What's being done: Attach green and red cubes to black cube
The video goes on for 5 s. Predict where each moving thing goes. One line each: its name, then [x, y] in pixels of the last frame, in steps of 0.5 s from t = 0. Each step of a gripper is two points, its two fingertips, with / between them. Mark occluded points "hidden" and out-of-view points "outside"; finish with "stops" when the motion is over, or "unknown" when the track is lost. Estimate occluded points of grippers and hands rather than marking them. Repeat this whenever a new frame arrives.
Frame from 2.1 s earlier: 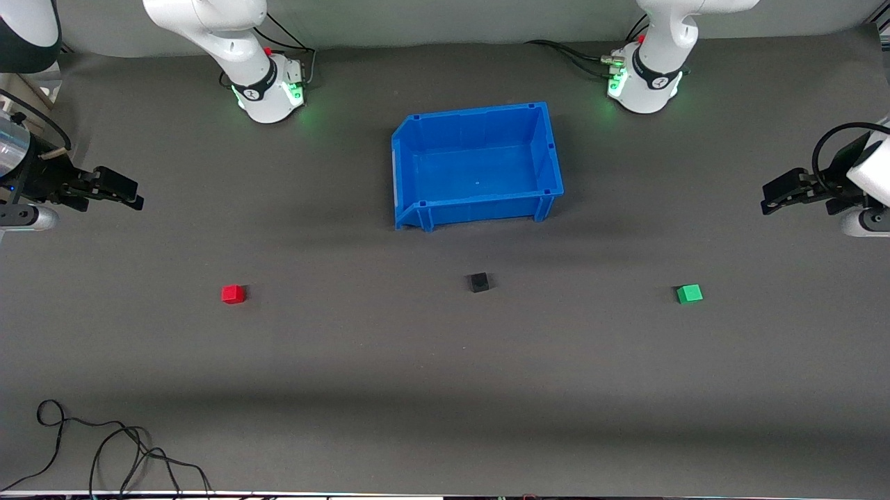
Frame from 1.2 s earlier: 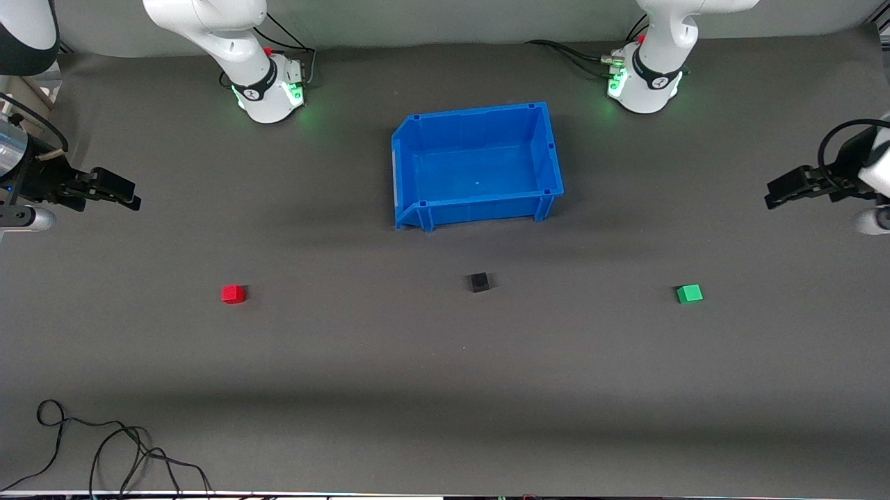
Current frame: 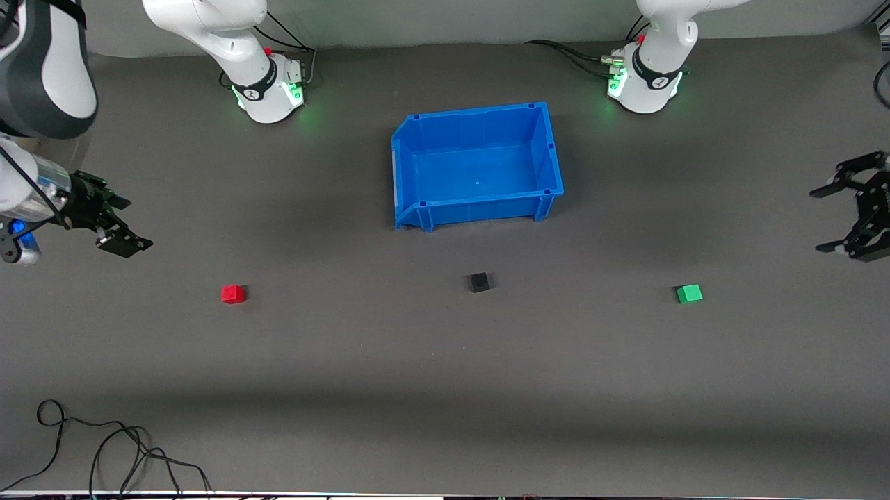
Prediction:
red cube: [234, 294] [234, 294] [234, 294] [234, 294] [234, 294] [232, 299] [232, 300] [228, 310] [279, 316] [354, 310] [392, 303]
green cube: [688, 294] [688, 294] [688, 294] [688, 294] [688, 294] [688, 294] [688, 293] [676, 301] [604, 298] [542, 295] [516, 293]
robot's left gripper: [818, 248]/[812, 199] [781, 275]/[769, 231] [748, 301]/[734, 261] [720, 307]/[708, 271] [701, 309]/[689, 273] [700, 306]/[689, 276] [694, 300]/[689, 286] [693, 312]/[688, 297] [606, 311]/[606, 296] [543, 306]/[542, 292] [516, 298]/[515, 284]
robot's right gripper: [130, 208]/[149, 245] [164, 247]/[173, 285] [184, 261]/[191, 298] [211, 276]/[213, 310] [227, 282]/[229, 315] [232, 291]/[233, 310] [229, 290]/[231, 313] [224, 303]/[225, 318] [270, 310]/[269, 326] [355, 307]/[356, 322] [403, 294]/[406, 309]

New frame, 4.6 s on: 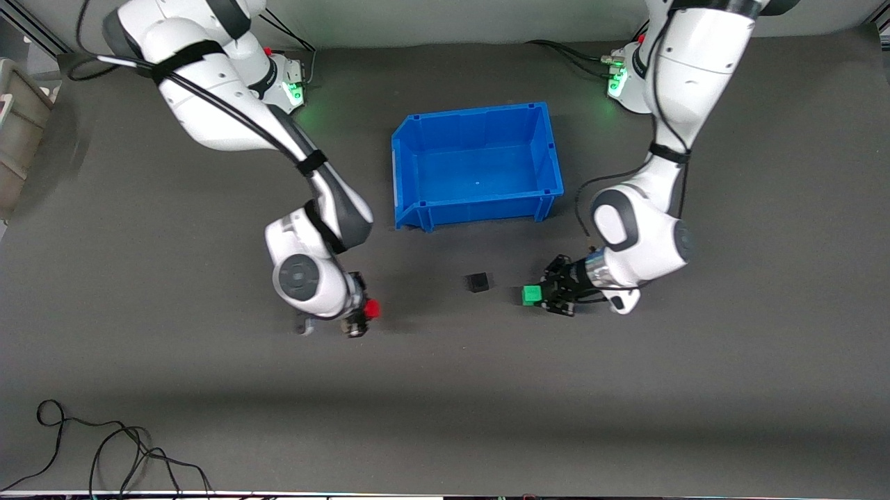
red cube: [369, 308] [398, 302] [427, 295] [442, 294] stops
green cube: [531, 294] [512, 292] [494, 290] [484, 292] [479, 298] [474, 305] stops
black cube: [478, 282] [475, 286] [471, 290] [467, 295] [463, 300] [459, 307] stops
robot's left gripper: [535, 304]/[534, 290] [513, 296]/[511, 282] [498, 292]/[496, 279] [484, 303]/[482, 289] [483, 307]/[480, 283] [501, 322]/[498, 286] [586, 329]/[588, 289] [691, 301]/[707, 266] [755, 251]/[793, 235] [762, 217]/[815, 217] [752, 206]/[809, 209]
robot's right gripper: [368, 302]/[368, 318] [409, 290]/[412, 305] [427, 284]/[431, 298] [444, 285]/[446, 300] [445, 290]/[447, 304] [436, 290]/[439, 317] [404, 297]/[410, 335] [287, 283]/[299, 322] [173, 232]/[207, 262] [124, 208]/[169, 222] [112, 190]/[159, 198]

